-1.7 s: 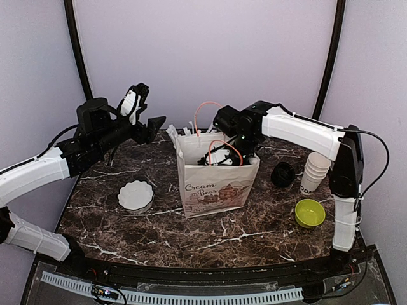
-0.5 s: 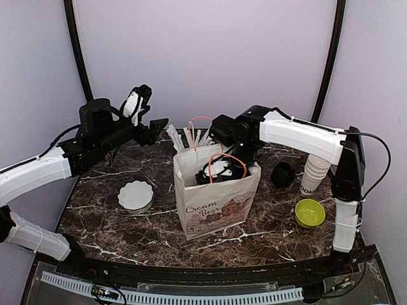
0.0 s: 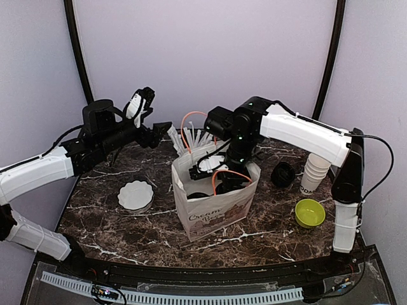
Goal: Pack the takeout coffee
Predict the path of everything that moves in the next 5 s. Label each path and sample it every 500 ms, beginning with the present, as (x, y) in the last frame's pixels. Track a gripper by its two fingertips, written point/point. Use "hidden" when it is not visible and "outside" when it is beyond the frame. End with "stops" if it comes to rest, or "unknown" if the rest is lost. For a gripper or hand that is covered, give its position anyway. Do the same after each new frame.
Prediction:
white paper bag with orange handles: (215, 191) (217, 189) (218, 188) (218, 187) (214, 181) (228, 211) (233, 223) (227, 208) (220, 186) (219, 183) (218, 180)
coffee cup with black lid: (198, 202) (202, 197) (203, 196) (203, 195) (198, 192) (208, 214) (210, 223) (206, 211) (202, 196) hidden hidden
coffee cup with black lid: (227, 194) (227, 189) (227, 187) (226, 186) (223, 182) (236, 204) (241, 214) (237, 204) (232, 191) hidden hidden
robot's left gripper: (153, 110)/(171, 125) (176, 117)/(186, 133) (181, 114)/(187, 128) (199, 126)/(200, 126) (201, 128)/(201, 128) (230, 171)/(230, 171) (224, 188)/(224, 188) (209, 161)/(209, 161) (200, 130)/(201, 131) (182, 105)/(195, 118) (147, 90)/(162, 95)
robot's right gripper: (228, 204)/(221, 179) (227, 199)/(221, 175) (227, 198)/(221, 177) (227, 195)/(221, 173) (249, 154)/(245, 117) (275, 133)/(283, 107) (272, 129)/(282, 103) (270, 127)/(280, 100) (264, 128)/(276, 105) (261, 131)/(272, 113) (251, 127)/(258, 114)

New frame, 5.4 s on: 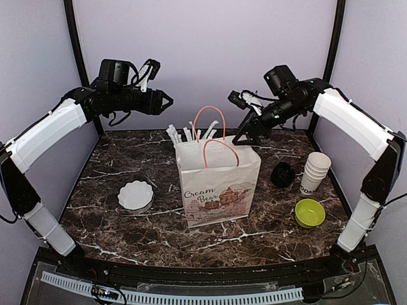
white paper-wrapped straw: (193, 147) (193, 147) (193, 147) (193, 147) (193, 147) (193, 143) (190, 133) (165, 96) (181, 104) (216, 131) (210, 157)
robot's left gripper: (159, 99)/(172, 102) (158, 104)/(170, 106) (166, 98)/(177, 100) (182, 109)/(192, 110) (182, 117)/(193, 118) (190, 125)/(194, 125) (190, 106)/(191, 106) (132, 37)/(132, 37) (168, 77)/(168, 77) (205, 102)/(205, 102) (212, 124)/(217, 124)
robot's right gripper: (234, 143)/(240, 129) (219, 131)/(221, 127) (230, 134)/(230, 134) (239, 133)/(239, 133) (239, 134)/(239, 133) (239, 134)/(239, 133) (238, 134)/(238, 133) (235, 132)/(235, 132) (232, 132)/(232, 131) stops

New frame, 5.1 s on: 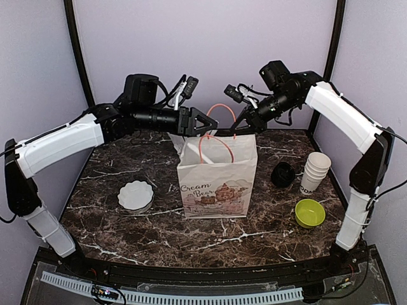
white paper-wrapped straw: (209, 161) (206, 171) stops
white paper-wrapped straw: (189, 152) (189, 152) (189, 152) (189, 152) (190, 153) (190, 153) (192, 153) (190, 130) (172, 77) (200, 125) (226, 146)
robot's left gripper: (209, 125)/(216, 125) (159, 90)/(169, 91) (181, 120)/(187, 122) (182, 125)/(188, 127) (185, 130)/(190, 132) (184, 129)/(190, 132) (189, 133)/(191, 134) (185, 110)/(185, 111) (136, 43)/(136, 43) (175, 98)/(175, 98) (208, 129)/(209, 129)
robot's right gripper: (231, 132)/(232, 131) (237, 138)/(237, 137) (241, 141)/(241, 141) (241, 142)/(241, 141) (241, 142)/(241, 141) (240, 142)/(240, 142) (240, 142)/(240, 142) (239, 143)/(239, 143) (237, 143)/(237, 142) stops

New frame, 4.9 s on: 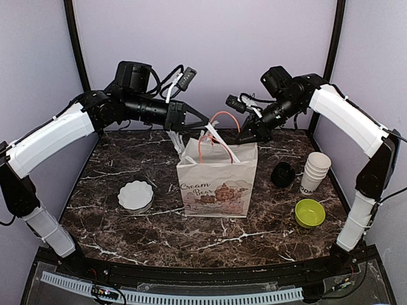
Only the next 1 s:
robot's left gripper: (206, 121)/(207, 121) (197, 117)/(206, 121) (137, 81)/(161, 91)
robot's right gripper: (236, 143)/(236, 142) (239, 137)/(240, 130) (282, 109)/(291, 99)

